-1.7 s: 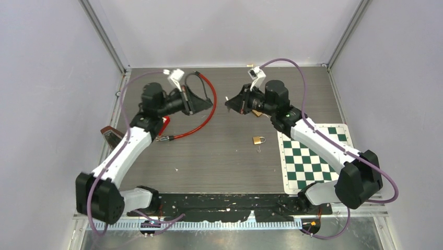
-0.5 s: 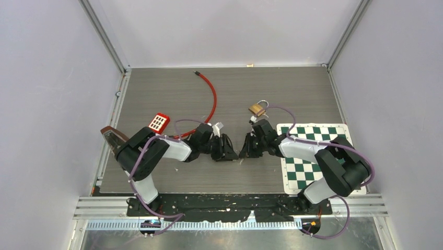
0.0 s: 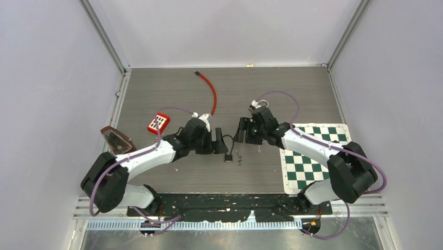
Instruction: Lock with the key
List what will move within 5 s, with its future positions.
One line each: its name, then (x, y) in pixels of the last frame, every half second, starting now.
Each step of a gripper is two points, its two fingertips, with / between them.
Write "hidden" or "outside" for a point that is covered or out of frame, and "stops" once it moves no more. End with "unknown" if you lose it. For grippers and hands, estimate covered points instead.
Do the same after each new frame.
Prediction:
red cable lock: (197, 114) (197, 114) (197, 115) (200, 121) (202, 124) (201, 125) (199, 125) (199, 125) (199, 126) (198, 125) (196, 119)
robot's left gripper: (211, 150)/(227, 149) (192, 125)/(209, 126) (192, 130)/(206, 128) (199, 137)/(210, 136) (200, 142)/(209, 144) (200, 141)/(205, 142) (203, 142)/(203, 142) (204, 137)/(205, 137) (204, 138)/(205, 138) (204, 136)/(205, 136) (196, 117)/(210, 122)
robot's right gripper: (234, 140)/(246, 141) (231, 131)/(241, 132) (232, 130)/(241, 131) (233, 129)/(242, 130) (230, 130)/(239, 131) (230, 131)/(238, 132) (228, 128)/(238, 130) (216, 127)/(224, 131) (208, 121)/(214, 126) (205, 125)/(206, 126) (203, 107)/(204, 107)

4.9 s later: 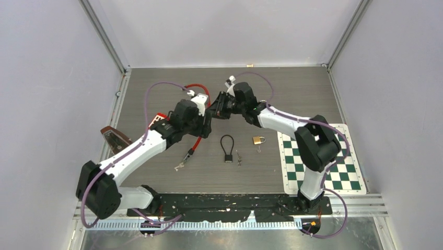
red cable lock: (197, 124) (191, 105) (186, 86) (192, 72) (189, 68) (184, 65) (180, 70) (179, 75) (179, 79) (179, 82) (177, 89)
robot's left gripper: (199, 126)/(210, 130) (190, 104)/(204, 110) (200, 105)/(208, 119) (208, 106)/(213, 120) (220, 99)/(221, 108) (225, 99)/(222, 107) (228, 103)/(225, 108) (228, 105)/(225, 110) (230, 109)/(226, 114) (230, 110)/(229, 111) (225, 108)/(225, 109)
robot's right gripper: (204, 114)/(206, 115) (197, 99)/(198, 98) (198, 75)/(198, 73) (201, 59)/(202, 58) (201, 54)/(202, 53) (202, 50)/(202, 49) (198, 53)/(198, 52) (197, 58)/(196, 57) (194, 61)/(194, 60) (193, 63)/(193, 62) (198, 66)/(198, 63)

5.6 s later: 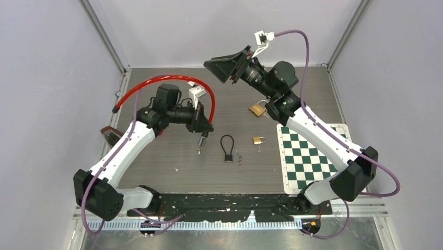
red cable lock: (173, 101) (177, 108) (189, 103) (198, 100) (192, 108) (182, 94) (185, 111) (187, 114) (189, 116) stops
robot's left gripper: (213, 128)/(213, 129) (210, 142)/(210, 143) (210, 143)/(210, 144) (209, 142)/(210, 143) (204, 132)/(204, 133) (200, 124)/(200, 125) (208, 137)/(208, 138) (214, 146)/(214, 148) stops
robot's right gripper: (205, 63)/(211, 59) (198, 99)/(203, 83) (198, 90)/(199, 88) (213, 82)/(216, 82) (219, 69)/(229, 71) (227, 82)/(238, 80) (202, 91)/(208, 86) (175, 113)/(173, 105) (167, 115)/(169, 106) (168, 110)/(174, 102) (169, 119)/(173, 110)

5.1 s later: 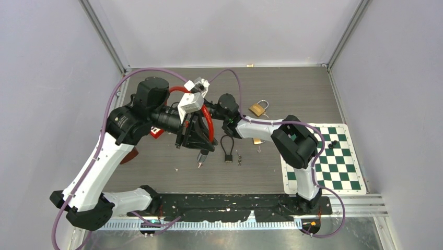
red cable lock: (192, 117) (193, 117) (197, 113) (214, 100) (219, 81) (224, 67) (224, 56) (213, 47) (203, 45) (198, 54) (205, 62)
robot's left gripper: (216, 147)/(216, 149) (217, 147)/(216, 148) (217, 146)/(217, 148) (214, 137)/(214, 139) (203, 113)/(204, 113) (203, 91)/(204, 91) (211, 82)/(211, 83) (205, 72)/(204, 72) (203, 72)/(203, 73) (212, 88)/(212, 88) (210, 102)/(211, 104)
robot's right gripper: (169, 119)/(172, 110) (160, 116)/(161, 106) (162, 111)/(163, 110) (210, 66)/(211, 65) (234, 71)/(237, 71) (230, 79)/(232, 79) (230, 68)/(232, 67) (234, 49)/(236, 48) (217, 43)/(220, 41) (202, 46)/(205, 44) (219, 40)/(222, 39)

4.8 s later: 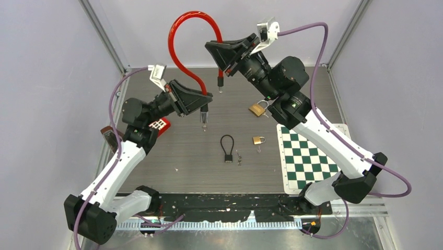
red cable lock: (198, 59) (206, 62) (208, 62) (213, 63) (213, 66) (208, 64) (203, 62) (195, 67) (181, 89) (179, 93) (182, 93)
robot's left gripper: (211, 96)/(211, 96) (207, 106)/(210, 109) (206, 107)/(209, 111) (204, 108)/(207, 113) (200, 109)/(203, 114) (202, 110)/(204, 114) (204, 106)/(204, 107) (199, 96)/(199, 95) (196, 107)/(197, 105) (193, 112)/(193, 111) (192, 117)/(192, 115)
robot's right gripper: (207, 44)/(209, 42) (228, 40)/(231, 39) (235, 39)/(238, 38) (236, 42)/(238, 41) (235, 46)/(236, 45) (235, 42)/(236, 40) (234, 40)/(235, 39) (206, 61)/(208, 58) (180, 83)/(181, 80) (181, 83)/(183, 80) (188, 78)/(191, 76)

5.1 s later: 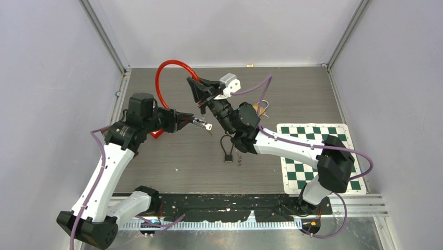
red cable lock: (182, 93) (183, 93) (186, 95) (186, 97) (186, 96) (186, 95) (187, 98) (188, 98) (189, 105) (191, 106) (193, 104)
robot's left gripper: (192, 117)/(192, 115) (194, 117)/(194, 115) (198, 118)/(198, 116) (199, 117)/(199, 115) (198, 120)/(198, 118) (199, 118)/(199, 116) (200, 119)/(200, 117) (202, 118)/(202, 116) (202, 118)/(202, 116) (204, 116)/(204, 114) (206, 113)/(206, 111)
robot's right gripper: (189, 78)/(191, 76) (190, 78)/(193, 76) (191, 81)/(193, 80) (190, 87)/(192, 85) (189, 81)/(192, 79) (188, 82)/(191, 80) (188, 84)/(191, 83) (189, 85)/(192, 83) (188, 97)/(190, 94) stops

